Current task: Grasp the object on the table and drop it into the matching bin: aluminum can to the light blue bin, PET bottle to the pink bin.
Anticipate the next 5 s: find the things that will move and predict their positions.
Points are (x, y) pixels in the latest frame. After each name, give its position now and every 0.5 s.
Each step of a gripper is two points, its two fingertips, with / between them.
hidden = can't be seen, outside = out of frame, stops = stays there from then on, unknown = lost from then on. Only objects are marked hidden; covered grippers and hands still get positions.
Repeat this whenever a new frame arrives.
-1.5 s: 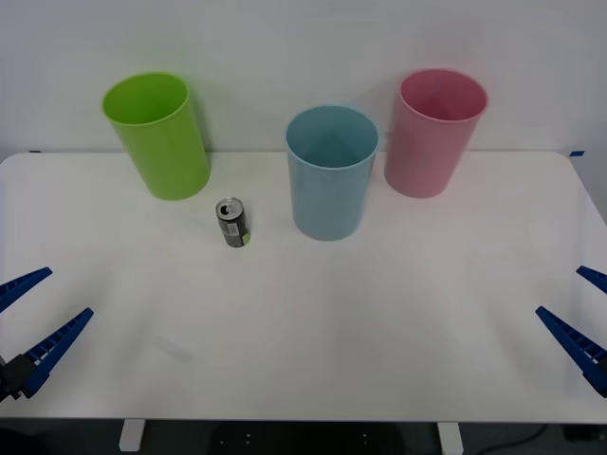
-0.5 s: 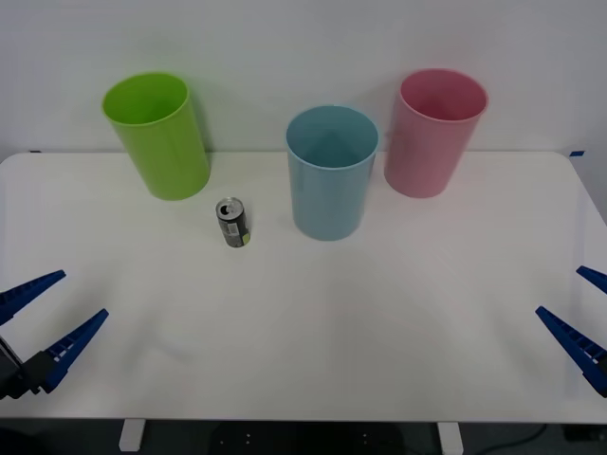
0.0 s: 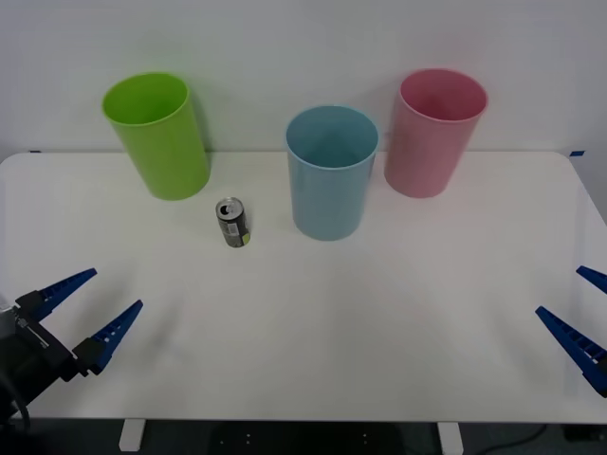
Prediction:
robot's left gripper: (135, 301)/(92, 273) (160, 289)/(115, 265) (190, 277)/(144, 257) (208, 263)/(163, 246) (217, 255)/(173, 241) (234, 240)/(191, 229) (247, 227)/(204, 216) (256, 219)/(214, 209) (258, 218)/(217, 208) (243, 214)/(235, 212) (245, 211)/(242, 210)

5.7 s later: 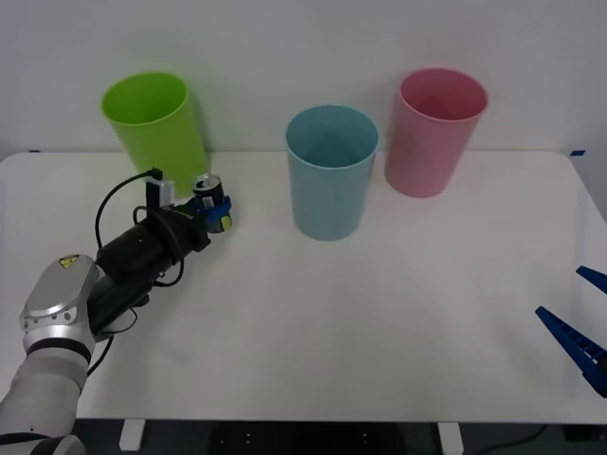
black aluminum can: (212, 204) (187, 186) (175, 172) (186, 143) (217, 114) (252, 85) (290, 81) (329, 79) (353, 76) (352, 72) hidden
robot's left gripper: (223, 196)/(221, 195) (198, 177)/(195, 176) (188, 163)/(185, 161) (196, 134)/(193, 133) (225, 98)/(222, 97) (265, 75)/(262, 74) (316, 71)/(313, 69) (351, 69)/(348, 68) (369, 68)/(366, 66) (371, 67)/(359, 61) (380, 67)/(332, 45)

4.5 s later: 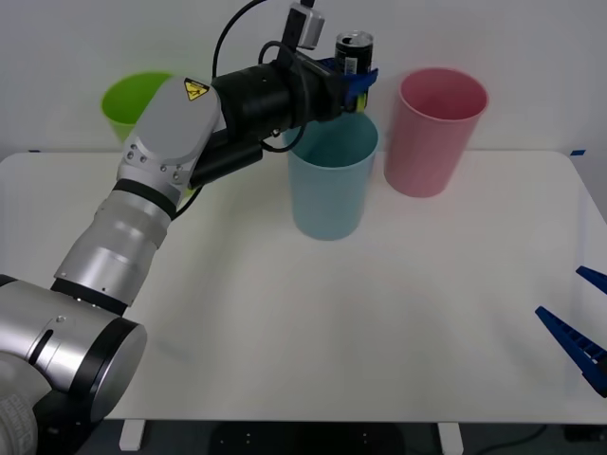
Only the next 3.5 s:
robot's left gripper: (372, 67)/(357, 60) (379, 67)/(331, 45) (352, 69)/(307, 52) (286, 82)/(247, 68) (227, 115)/(196, 98) (185, 164)/(157, 132) (150, 207)/(120, 164) (109, 246)/(76, 199)

